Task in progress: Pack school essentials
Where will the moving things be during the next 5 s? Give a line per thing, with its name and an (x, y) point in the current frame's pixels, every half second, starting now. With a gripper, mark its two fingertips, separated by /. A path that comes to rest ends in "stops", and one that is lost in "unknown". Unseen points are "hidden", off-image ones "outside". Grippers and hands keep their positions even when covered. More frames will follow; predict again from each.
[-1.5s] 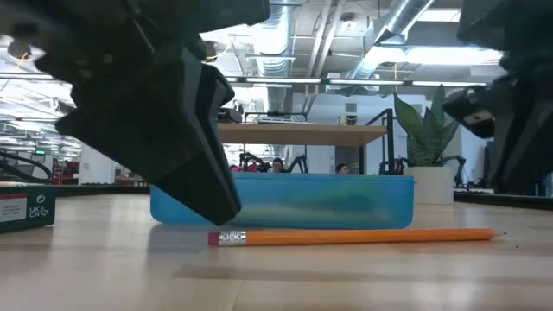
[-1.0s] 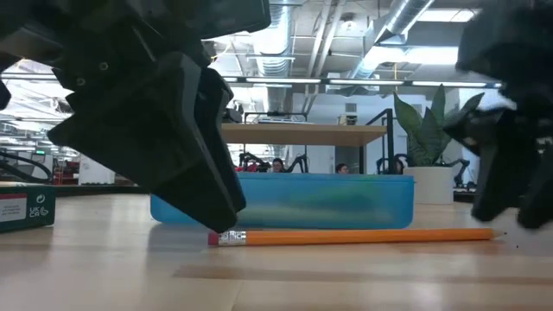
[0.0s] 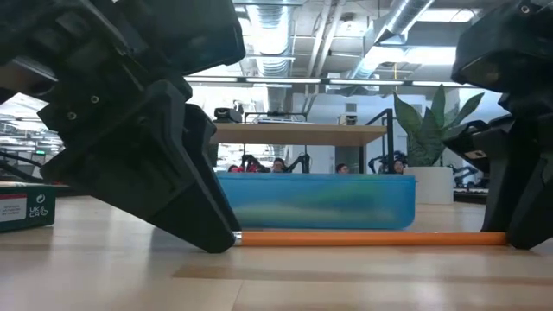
orange pencil: (368, 239) (372, 239) (377, 239) (373, 188) (323, 86) (300, 138) (292, 171) (289, 195) stops
robot's left gripper: (223, 266)/(215, 286) (220, 277)/(220, 278) (233, 239)/(233, 240) (239, 176)/(239, 176) (207, 82)/(207, 82) (204, 141)/(204, 141) (205, 168)/(205, 168) (206, 157)/(200, 156) (113, 81)/(72, 53) outside outside
robot's right gripper: (530, 286)/(503, 275) (522, 279)/(512, 275) (514, 211)/(513, 211) (500, 147)/(499, 147) (481, 80)/(479, 80) (481, 83)/(479, 84) (479, 83)/(477, 84) (479, 82)/(477, 83) (473, 81)/(471, 82) (455, 73)/(450, 76) (459, 144)/(449, 146)

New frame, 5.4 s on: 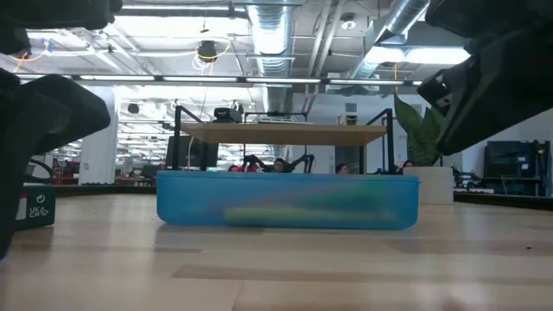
blue eraser: hidden (2, 255) (65, 226) (88, 219) (111, 213) (112, 230) (112, 230) (114, 223) (124, 224) (166, 232) (219, 240)
robot's left gripper: outside outside (83, 215)/(82, 215) (104, 211)/(104, 211) (119, 189)/(119, 189) (138, 145)/(138, 145) (148, 175)/(134, 180) (110, 204)/(94, 211) (110, 239)/(96, 246) (130, 245)/(116, 253) (195, 244)/(181, 253)
robot's right gripper: (450, 149)/(440, 150) (452, 150)/(443, 152) (453, 150)/(443, 152) (453, 150)/(443, 152) (452, 150)/(442, 152) (452, 150)/(442, 152) (447, 146)/(437, 148) (427, 98)/(416, 101) (438, 123)/(422, 122) (350, 197)/(335, 188) (312, 216)/(296, 201)

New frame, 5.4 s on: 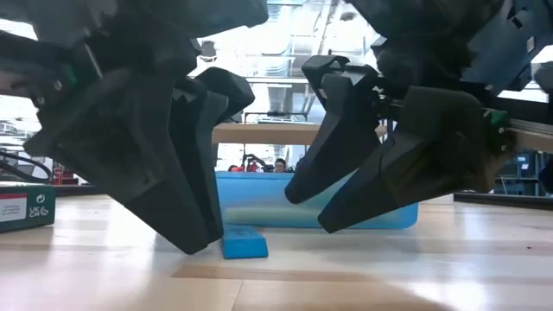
blue eraser: (243, 242) (245, 241) (252, 241) (254, 242) (255, 243) (255, 243) (254, 243) (252, 244) stops
robot's left gripper: (214, 239)/(201, 248) (226, 225)/(218, 233) (241, 219)/(235, 226) (268, 215)/(261, 221) (254, 180)/(243, 183) (260, 217)/(242, 236) (258, 223)/(237, 249) (246, 238)/(207, 265) (275, 187)/(262, 204) (259, 226)/(246, 240) (253, 236)/(239, 246)
robot's right gripper: (319, 229)/(287, 199) (319, 225)/(287, 195) (319, 224)/(288, 196) (328, 237)/(296, 207) (334, 244)/(304, 216) (319, 239)/(297, 217) (317, 237)/(297, 216) stops

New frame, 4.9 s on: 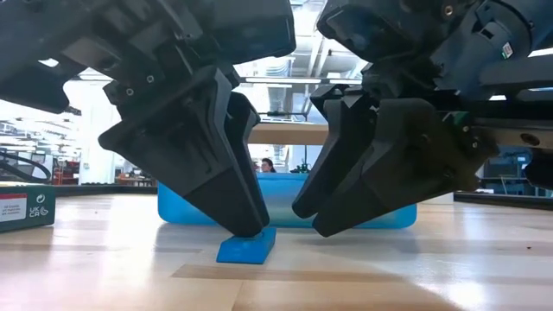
blue eraser: (248, 245) (248, 245) (248, 246) (248, 246) (247, 247) (246, 249) (250, 244) (256, 237) (261, 231) (257, 167) (250, 89)
robot's left gripper: (255, 232)/(242, 244) (251, 238)/(238, 248) (249, 242)/(236, 252) (248, 244)/(235, 252) (250, 245)/(232, 253) (251, 245)/(233, 252) (255, 240)/(246, 246) (255, 240)/(255, 240) (279, 200)/(279, 200) (274, 151)/(274, 151) (260, 60)/(260, 60)
robot's right gripper: (315, 234)/(296, 214) (322, 221)/(297, 201) (335, 220)/(305, 198) (333, 218)/(305, 198) (362, 175)/(339, 168) (453, 109)/(448, 109) (442, 87)/(436, 88) (435, 94)/(428, 95) (439, 108)/(432, 108) stops

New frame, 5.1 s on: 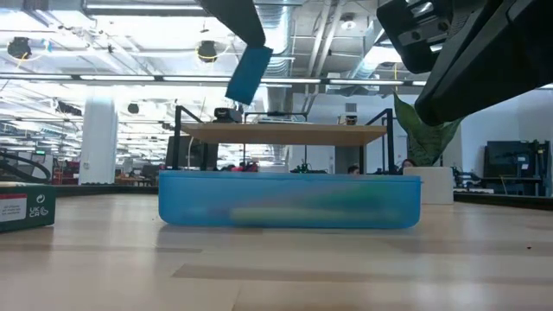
blue eraser: (249, 73) (235, 122) (223, 174) (218, 207) stops
robot's left gripper: (260, 47)/(260, 47) (267, 106)/(267, 106) (233, 141)/(232, 140) (226, 112)/(224, 103) (69, 116)/(60, 110) outside outside outside outside outside outside
robot's right gripper: (440, 111)/(434, 111) (450, 123)/(444, 122) (421, 125)/(414, 125) (399, 129)/(389, 129) (332, 110)/(326, 110) (262, 60)/(259, 63) (229, 25)/(228, 29) (158, 103)/(158, 103) (158, 123)/(159, 123) (162, 127)/(163, 127) (167, 133)/(168, 133)

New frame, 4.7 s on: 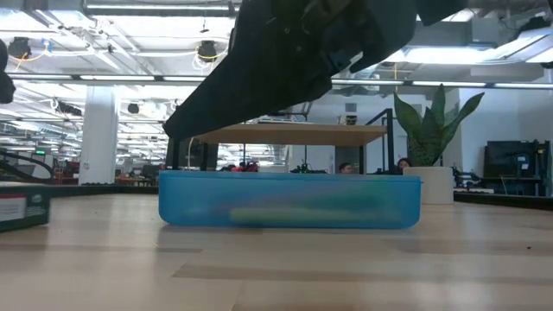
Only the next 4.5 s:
green crayon box: (10, 208) (19, 210) (28, 212) (37, 213) (41, 213) stops
robot's left gripper: outside outside outside outside outside outside outside (23, 142)/outside (84, 137)/outside (118, 102)/(58, 72)
robot's right gripper: (166, 132)/(167, 132) (167, 134)/(168, 134) (167, 134)/(168, 134) (168, 134)/(169, 134) (176, 144)/(177, 144) (184, 153)/(185, 153) (184, 153)/(185, 153) (184, 153)/(185, 153) (188, 154)/(189, 153) (226, 180)/(224, 178)

